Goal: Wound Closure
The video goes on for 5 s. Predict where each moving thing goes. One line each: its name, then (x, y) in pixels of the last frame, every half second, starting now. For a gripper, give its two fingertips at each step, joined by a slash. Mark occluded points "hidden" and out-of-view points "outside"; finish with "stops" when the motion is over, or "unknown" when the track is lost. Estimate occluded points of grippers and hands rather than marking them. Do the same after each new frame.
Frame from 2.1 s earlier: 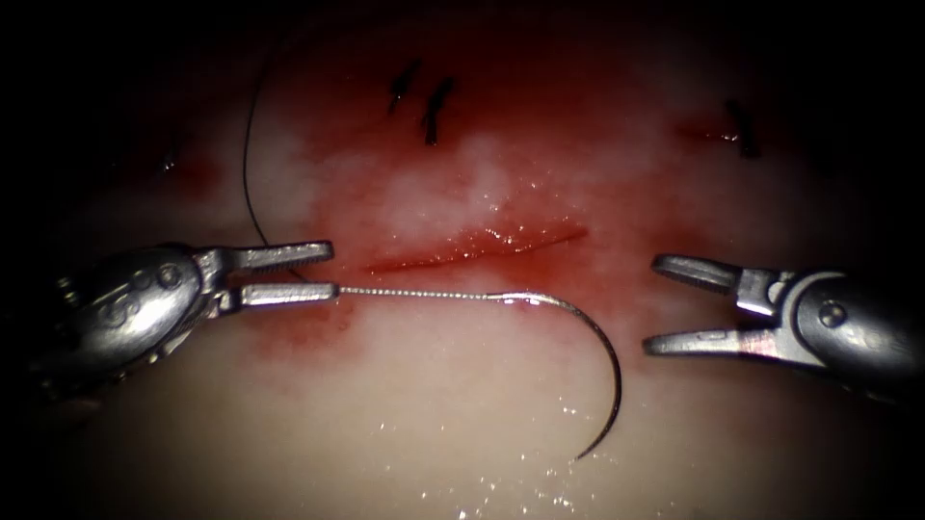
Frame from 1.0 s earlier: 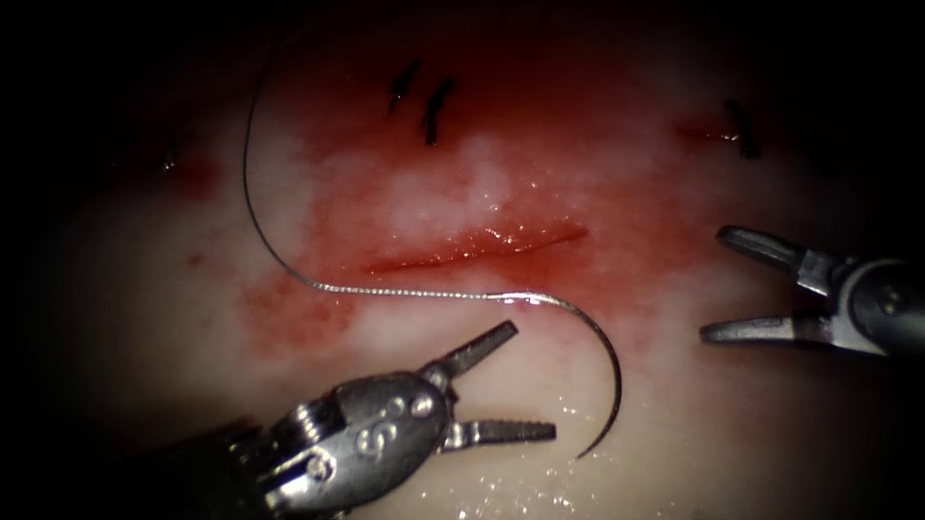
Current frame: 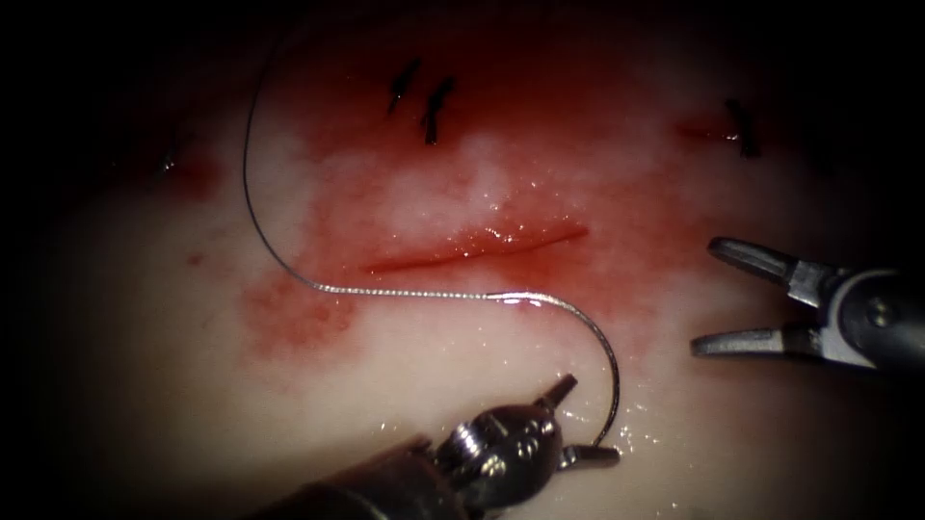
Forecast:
curved suture needle: (590, 354) (588, 318) (586, 283) (577, 261) (565, 262) (567, 267) (563, 267) (543, 262) (540, 307) stops
blue-green suture thread: (286, 261) (330, 193) (374, 124) (392, 82) (382, 84) (393, 84) (418, 75) (456, 63) (440, 97) (460, 101) (467, 104)
left gripper: (572, 378)/(619, 458) (560, 368)/(592, 426) (547, 358)/(566, 393) (529, 353)/(541, 376) (514, 355)/(527, 380) (504, 348)/(522, 385) (473, 319)/(517, 410) (423, 272)/(533, 490) (426, 239)/(499, 434) (500, 233)/(542, 377) (558, 276)/(580, 368)
right gripper: (710, 246)/(691, 347) (679, 239)/(642, 334) (647, 233)/(593, 321) (617, 209)/(550, 293) (587, 167)/(517, 254) (556, 152)/(504, 221) (531, 144)/(508, 171) (513, 114)/(491, 145) (482, 157)/(471, 197) (473, 163)/(466, 206) (474, 162)/(468, 206)

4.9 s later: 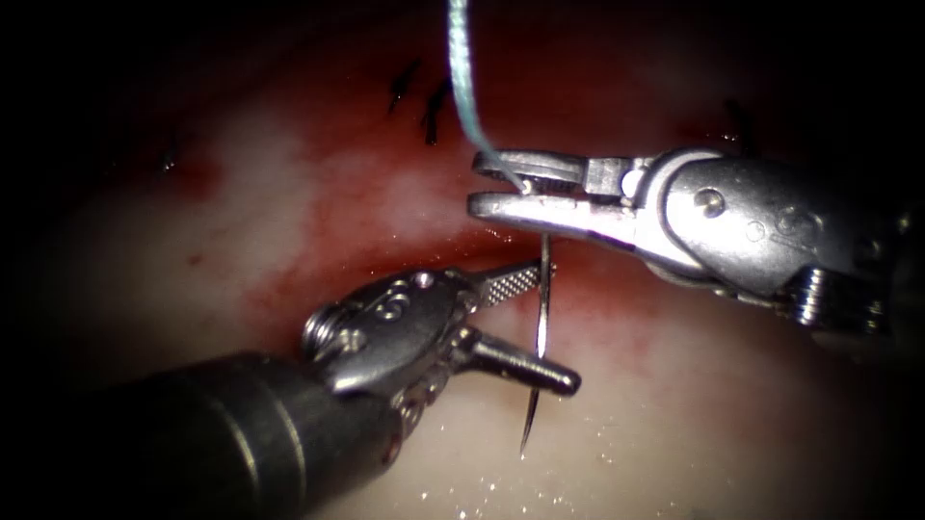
curved suture needle: (541, 312) (528, 300) (503, 303) (488, 310) (484, 312) (483, 304) (495, 286) (515, 238) (520, 179) (506, 165) (455, 181)
blue-green suture thread: (464, 101) (477, 150) (460, 280) (426, 315) (420, 318) (417, 309) (447, 298) (553, 258) (620, 220) (577, 235) (540, 276)
left gripper: (552, 269)/(580, 384) (571, 294)/(575, 315) (550, 284)/(555, 297) (535, 284)/(541, 300) (532, 278)/(536, 300) (531, 270)/(535, 293) (516, 252)/(528, 300) (440, 243)/(469, 362) (385, 268)/(414, 376) (441, 285)/(445, 298) (436, 294)/(440, 307)
right gripper: (474, 160)/(468, 204) (469, 170)/(462, 224) (453, 167)/(449, 264) (450, 138)/(447, 275) (447, 129)/(446, 260) (437, 132)/(432, 248) (443, 175)/(439, 220) (477, 136)/(470, 174) (488, 92)/(484, 125) (463, 93)/(464, 124) (412, 121)/(412, 148)

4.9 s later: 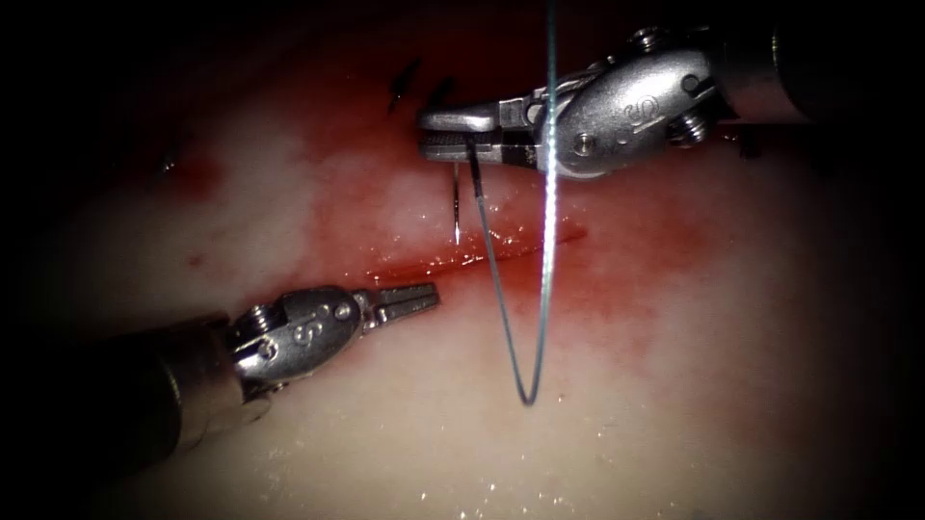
curved suture needle: (462, 181) (411, 184) (401, 203) (407, 203) (413, 216) (415, 235) (418, 254) (420, 258) (420, 256) (411, 247) (399, 238)
blue-green suture thread: (546, 274) (501, 286) (476, 300) (481, 302) (495, 308) (503, 316) (510, 324) (514, 322) (514, 316) (457, 261) (391, 199)
left gripper: (435, 287)/(439, 300) (442, 331)/(447, 345) (444, 333)/(447, 348) (440, 334)/(443, 350) stops
right gripper: (419, 120)/(419, 147) (367, 126)/(369, 154) (355, 148)/(358, 174) (359, 148)/(362, 173) (366, 160)/(370, 185) (373, 181)/(376, 205) (379, 202)/(381, 226) (382, 205)/(383, 229) (383, 197)/(383, 225) (368, 179)/(367, 207) (350, 159)/(349, 188)

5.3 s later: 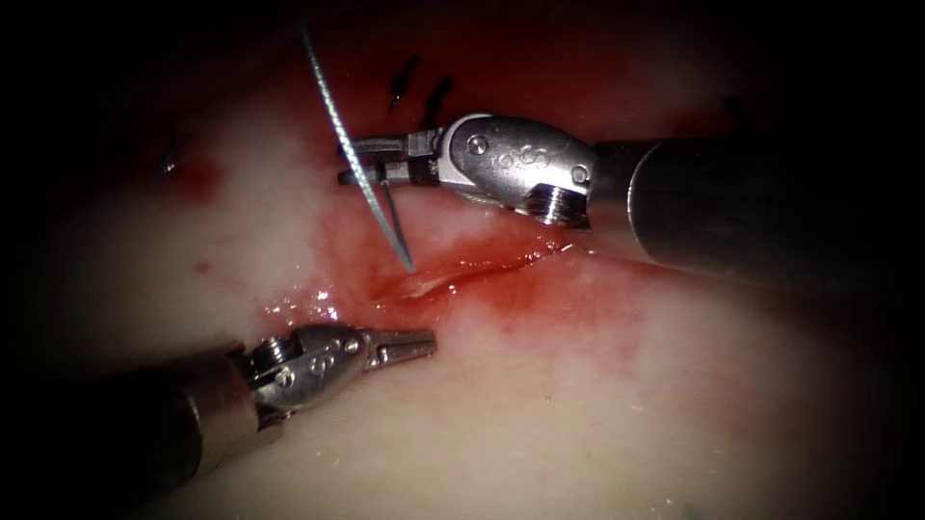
curved suture needle: (393, 233) (396, 243) (400, 254) (403, 262) (402, 298) (405, 302) (407, 292) (407, 279) stops
blue-green suture thread: (356, 166) (333, 146) (310, 125) (287, 101) (271, 118) (286, 118) (281, 115) (284, 97) (290, 89) (290, 90) (305, 92)
left gripper: (434, 337)/(437, 350) (432, 339)/(435, 352) (430, 342)/(433, 355) (428, 343)/(431, 357) (422, 343)/(424, 356) (413, 342)/(414, 355) (410, 342)/(411, 355) (402, 339)/(403, 353) (396, 309)/(401, 367) (413, 294)/(420, 373) (435, 301)/(442, 365)
right gripper: (341, 149)/(340, 178) (345, 159)/(342, 187) (349, 170)/(345, 197) (356, 180)/(352, 207) (363, 237)/(360, 260) (369, 241)/(372, 279) (421, 189)/(429, 234) (485, 144)/(494, 188) (502, 142)/(511, 189) (499, 150)/(507, 197) (497, 153)/(504, 201)

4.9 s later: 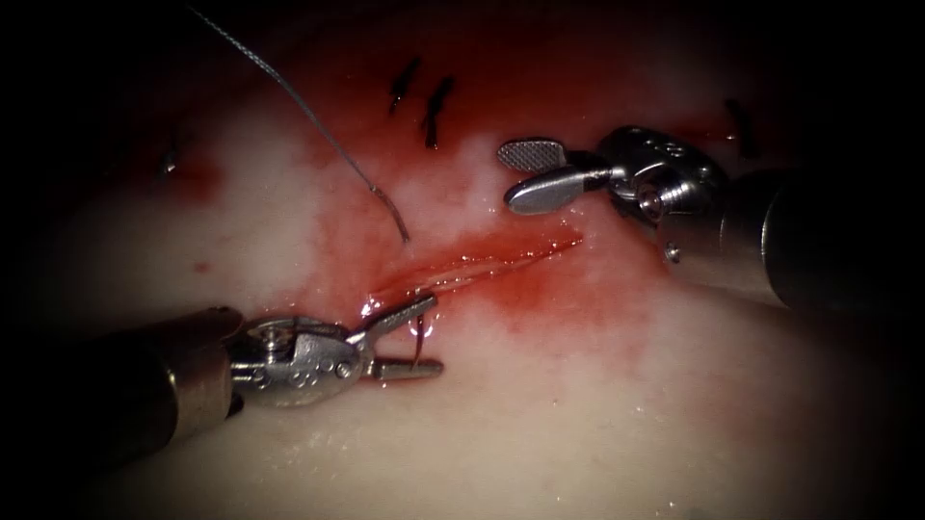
curved suture needle: (409, 276) (410, 294) (414, 321) (421, 362) (422, 352) (418, 289) (441, 283) (463, 278) (482, 274) stops
blue-green suture thread: (291, 90) (364, 104) (388, 119) (340, 135) (335, 153) (359, 162) (369, 170) (378, 178) (386, 185) stops
left gripper: (435, 299)/(442, 368) (434, 311)/(439, 352) (437, 343)/(440, 368) (447, 406)/(449, 432) (455, 409)/(458, 436) (465, 356)/(470, 387) (490, 352)/(494, 382) (515, 347)/(517, 376) (535, 345)/(537, 372) (535, 350)/(538, 376) (529, 346)/(532, 387)
right gripper: (497, 153)/(504, 201) (496, 154)/(504, 203) (492, 155)/(501, 208) (482, 157)/(491, 216) (482, 171)/(490, 224) (490, 211)/(490, 229) (482, 209)/(482, 239) (474, 208)/(473, 249) (464, 210)/(463, 259) (443, 228)/(444, 269) (437, 242)/(436, 268)

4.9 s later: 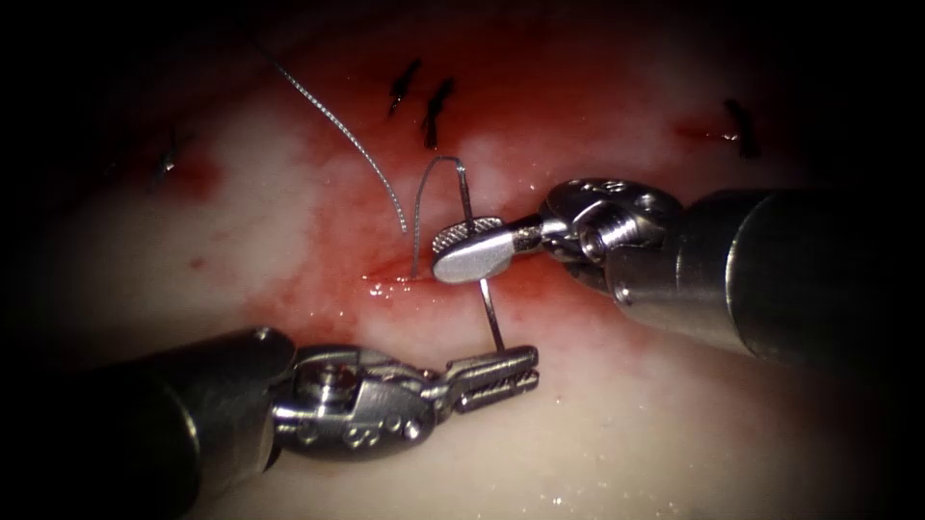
curved suture needle: (484, 279) (493, 274) (486, 248) (474, 274) (469, 282) (453, 272) (423, 232) (409, 226) (401, 237) (406, 240) (390, 228)
blue-green suture thread: (387, 186) (387, 186) (389, 186) (387, 186) (383, 187) (369, 190) (358, 190) (352, 186) (344, 174) (346, 177) (334, 176)
left gripper: (536, 352)/(538, 378) (499, 318)/(512, 423) (416, 347)/(423, 394) (416, 283)/(417, 298) (434, 268)/(434, 281) (421, 264)/(419, 282) (407, 265)/(402, 301) (402, 271)/(393, 308) (401, 273)/(393, 304) (402, 268)/(395, 300) (393, 263)/(390, 308)
right gripper: (434, 243)/(434, 270) (448, 241)/(447, 259) (438, 201)/(438, 218) (424, 203)/(425, 230) (419, 204)/(420, 235) (404, 194)/(405, 226) (382, 156)/(380, 184) (369, 152)/(367, 178) (352, 164)/(349, 190) (359, 164)/(354, 190) (345, 156)/(340, 182)

